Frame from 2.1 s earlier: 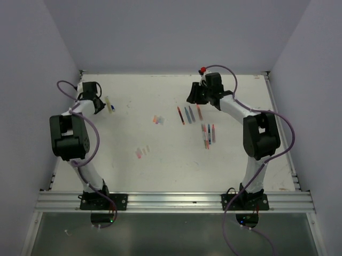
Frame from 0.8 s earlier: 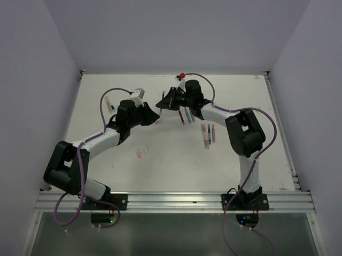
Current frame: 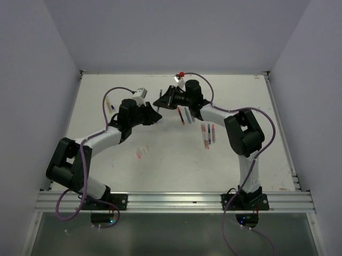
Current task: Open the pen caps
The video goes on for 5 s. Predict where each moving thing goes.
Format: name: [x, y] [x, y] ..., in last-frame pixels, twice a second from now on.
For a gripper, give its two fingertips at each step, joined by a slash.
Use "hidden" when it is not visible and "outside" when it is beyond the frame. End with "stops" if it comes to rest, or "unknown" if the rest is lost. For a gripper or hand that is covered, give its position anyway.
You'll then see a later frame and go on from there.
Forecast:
green pen: [159, 101] [159, 105] [166, 91] [187, 119] [198, 133] [199, 135] [198, 135] stops
clear pen cap: [158, 112] [157, 116] hidden hidden hidden hidden hidden hidden hidden [137, 153] [137, 153]
robot's left gripper: [160, 116]/[161, 116] [159, 120]/[161, 120] [161, 131]/[163, 131] [143, 130]/[145, 130] [134, 144]/[135, 144] [133, 151]/[135, 150] [133, 152]/[135, 151] [132, 153]/[137, 150] [129, 153]/[137, 149] [116, 117]/[129, 111] [107, 100]/[115, 96]
robot's right gripper: [154, 104]/[154, 105] [155, 107]/[156, 107] [160, 93]/[161, 93] [186, 120]/[187, 120] [197, 135]/[198, 135] [198, 138]/[199, 138] [197, 137]/[199, 136] [196, 137]/[199, 136] [195, 136]/[198, 135] [194, 131]/[199, 130] [190, 137]/[196, 135]

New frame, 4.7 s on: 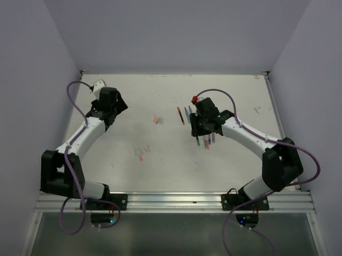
white marker with blue tip: hidden hidden hidden hidden hidden hidden hidden [159, 121] [161, 123] [168, 125] [176, 127]
blue marker cap: hidden [113, 108] [113, 108] [113, 108] hidden hidden hidden [157, 129] [160, 131] hidden hidden
robot's left gripper: [110, 111]/[122, 104] [106, 99]/[113, 95] [109, 105]/[115, 101] [111, 106]/[116, 104] [112, 108]/[116, 106] [118, 105]/[119, 105] [139, 99]/[140, 99] [159, 128]/[159, 128] [160, 130]/[161, 130] [159, 133]/[160, 133] [150, 142]/[151, 142]
robot's right gripper: [192, 134]/[198, 133] [190, 136]/[195, 135] [190, 136]/[195, 135] [190, 137]/[196, 135] [190, 137]/[196, 135] [190, 137]/[196, 135] [182, 127]/[189, 126] [164, 120]/[171, 120] [156, 125]/[159, 125] [155, 125]/[156, 125] [169, 100]/[170, 100]

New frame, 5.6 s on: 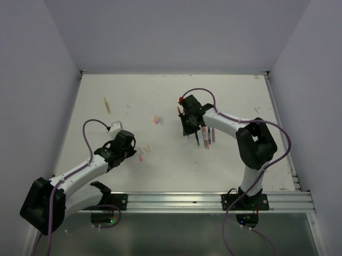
white marker with blue tip: [186, 130] [189, 134] [191, 137] stops
robot's left gripper: [131, 149]/[132, 148] [129, 155]/[131, 154] [129, 154]/[133, 153] [129, 154]/[134, 151] [127, 155]/[135, 151] [121, 139]/[134, 133] [106, 111]/[118, 104] [102, 109]/[110, 104] [103, 112]/[111, 108] [106, 108]/[108, 108] [110, 102]/[110, 102]
robot's right gripper: [185, 134]/[186, 134] [187, 138]/[189, 137] [191, 141]/[192, 140] [191, 141]/[193, 140] [190, 141]/[193, 140] [189, 134]/[195, 132] [185, 141]/[191, 139] [185, 139]/[191, 137] [185, 140]/[191, 138] [186, 138]/[192, 137] [187, 135]/[194, 134]

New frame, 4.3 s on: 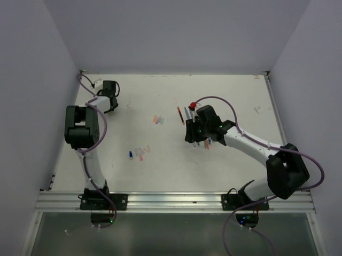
yellow highlighter: hidden hidden [147, 114] [160, 121] [164, 122] [165, 121] [166, 123] [168, 127] [167, 133] [169, 134] [174, 138]
pale yellow highlighter cap: hidden hidden [146, 105] [160, 111] [165, 112] [166, 111] [166, 112] [167, 116] [165, 123] [160, 117] [146, 100]
robot's left gripper: [106, 110]/[110, 107] [107, 106]/[107, 106] [142, 110]/[142, 110] [162, 127]/[162, 127] [165, 127]/[165, 127] [165, 126]/[165, 126] [166, 127]/[166, 127] [158, 123]/[166, 121] [161, 121]/[167, 120] [167, 120]/[167, 120] [145, 94]/[145, 94]
robot's right gripper: [186, 139]/[191, 138] [188, 138]/[194, 136] [176, 124]/[181, 124] [165, 121]/[168, 122] [166, 124]/[168, 125] [166, 122]/[168, 123] [164, 123]/[164, 123] [166, 127]/[166, 127] [165, 133]/[165, 133] [165, 133]/[166, 133] [171, 139]/[172, 139]

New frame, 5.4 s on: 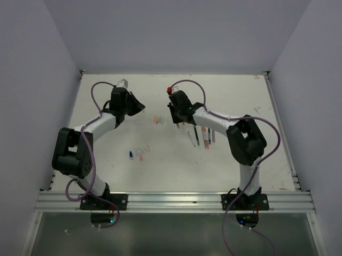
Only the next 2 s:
pale yellow highlighter cap: [143, 110] [147, 115] [149, 118] [151, 119] [152, 119]
robot's left gripper: [143, 107]/[144, 107] [147, 112]/[147, 112] [148, 117]/[149, 116] [146, 116]/[151, 114] [140, 120]/[150, 116]
robot's right gripper: [174, 119]/[175, 119] [174, 117]/[175, 116] [174, 116]/[175, 115] [172, 116]/[177, 114] [176, 113]/[187, 110]

